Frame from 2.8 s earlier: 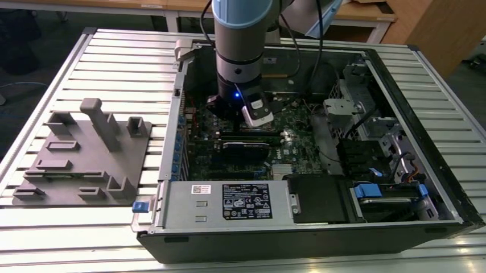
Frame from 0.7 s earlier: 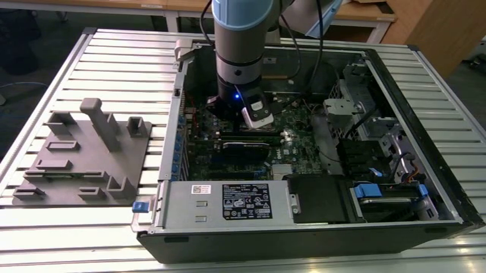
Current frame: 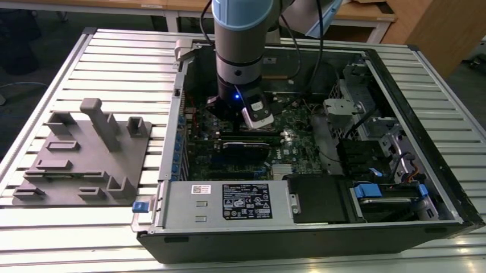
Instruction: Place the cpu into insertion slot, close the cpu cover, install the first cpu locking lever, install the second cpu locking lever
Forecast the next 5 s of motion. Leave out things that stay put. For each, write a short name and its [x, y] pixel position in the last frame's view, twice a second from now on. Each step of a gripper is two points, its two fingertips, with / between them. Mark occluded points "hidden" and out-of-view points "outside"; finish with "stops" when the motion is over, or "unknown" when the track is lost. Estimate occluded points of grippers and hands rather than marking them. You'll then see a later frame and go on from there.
gripper: [236, 130]/[236, 130] [236, 130]/[236, 130] [236, 131]/[236, 131] [236, 131]/[236, 131] [236, 130]/[236, 130] [236, 130]/[236, 130] [236, 129]/[236, 128] [236, 128]/[236, 128] [236, 125]/[236, 125] [237, 122]/[236, 122] [237, 120]/[237, 120]

